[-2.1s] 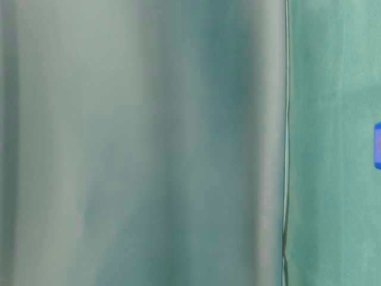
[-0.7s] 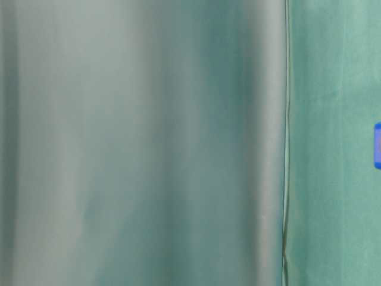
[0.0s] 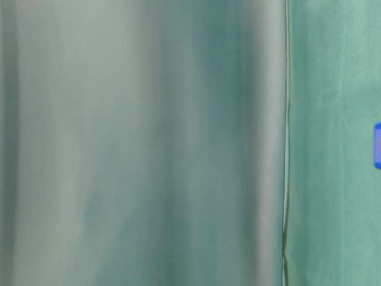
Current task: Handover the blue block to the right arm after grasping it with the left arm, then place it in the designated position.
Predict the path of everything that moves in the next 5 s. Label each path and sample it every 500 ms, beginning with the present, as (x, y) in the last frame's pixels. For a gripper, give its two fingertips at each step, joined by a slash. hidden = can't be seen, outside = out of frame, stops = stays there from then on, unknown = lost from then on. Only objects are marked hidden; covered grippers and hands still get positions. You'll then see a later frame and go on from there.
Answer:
left gripper: outside (55, 250)/(79, 233) (61, 159)/(82, 156) (80, 130)/(100, 134) (120, 131)/(132, 133) (169, 143)/(167, 136) (175, 144)/(173, 135) (176, 144)/(173, 135) (176, 143)/(173, 134) (249, 144)/(247, 136) (322, 145)/(321, 138)

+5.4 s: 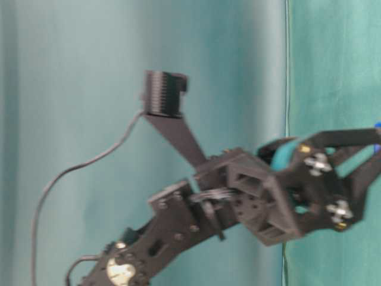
blue block: (380, 146) (380, 146) (380, 146) (380, 146) (346, 152) (242, 149) (177, 152) (111, 155) (93, 155) (89, 154) (83, 153)
left gripper: (380, 146)/(380, 140) (380, 147)/(380, 142) (380, 148)/(380, 144) (380, 149)/(380, 145) (380, 152)/(378, 149) (275, 145)/(272, 144) (205, 146)/(207, 147) (135, 148)/(142, 150) (116, 146)/(125, 149) (110, 144)/(121, 147) (104, 142)/(116, 145)

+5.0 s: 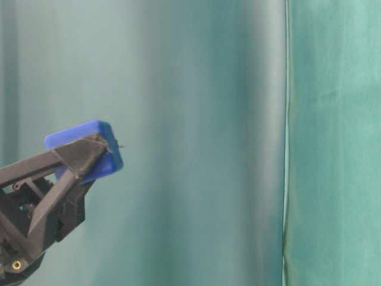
blue block: (85, 153) (51, 177) (21, 200) (20, 200) (20, 199) (20, 199) (21, 200) (23, 200) (25, 201) stops
left gripper: (105, 142)/(117, 145) (59, 164)/(79, 161) (16, 185)/(43, 177) (15, 184)/(42, 177) (15, 184)/(41, 176) (15, 184)/(41, 176) (16, 184)/(43, 177) (18, 185)/(45, 177) (21, 185)/(47, 178) stops

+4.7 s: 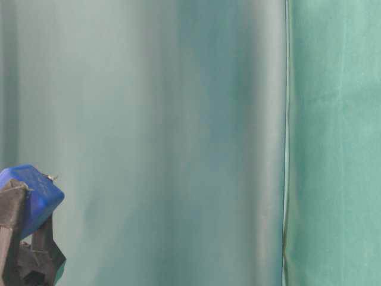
blue block: (26, 201) (27, 201) (29, 201) (30, 202) (30, 202) (31, 202) (31, 202) (32, 203) (33, 203) (34, 196) (35, 181)
left gripper: (22, 185)/(49, 178) (23, 185)/(50, 179) (26, 185)/(52, 179) (29, 185)/(54, 179) (29, 185)/(55, 179) (31, 186)/(55, 180) (33, 187)/(56, 180) (36, 187)/(57, 181) (39, 187)/(59, 181) (39, 195)/(59, 186) (33, 214)/(58, 200)
right gripper: outside outside outside outside (50, 77)/(0, 92) (56, 137)/(0, 156) (64, 190)/(0, 212) (70, 220)/(1, 242) (73, 219)/(5, 240) (75, 212)/(8, 233) (78, 196)/(10, 217)

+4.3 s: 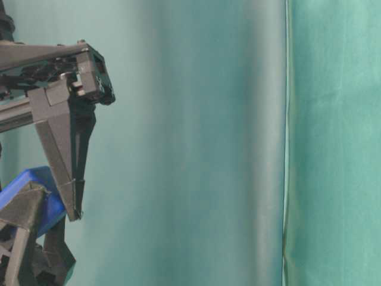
blue block: (33, 203) (35, 188) (36, 173) (37, 158) (42, 151) (46, 146) (48, 140) (52, 132) (53, 132) (53, 132) (81, 119)
left gripper: (41, 187)/(60, 181) (35, 206)/(59, 194) (29, 225)/(58, 208) (23, 243)/(57, 222) (23, 247)/(58, 224) (24, 248)/(58, 226) stops
right gripper: (74, 219)/(7, 240) (77, 202)/(9, 224) (80, 186)/(11, 208) (82, 170)/(13, 192) (77, 164)/(18, 184) (63, 162)/(28, 171) (46, 164)/(43, 155) (48, 160)/(52, 147) (48, 160)/(52, 147) (48, 160)/(52, 147) (83, 147)/(85, 133)

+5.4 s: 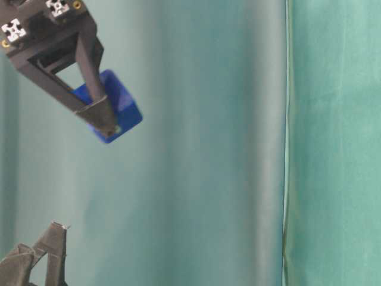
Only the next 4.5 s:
blue block: (107, 106) (131, 92) (158, 97) (235, 115) (293, 128) (348, 139) (380, 146) (380, 144) stops
right gripper: (111, 134)/(113, 119) (139, 120)/(139, 105) (169, 125)/(166, 110) (256, 141)/(246, 126) (310, 153)/(302, 138) (355, 164)/(352, 149) (380, 170)/(380, 155) (380, 174)/(380, 154) (380, 179)/(380, 153) (380, 181)/(380, 154)

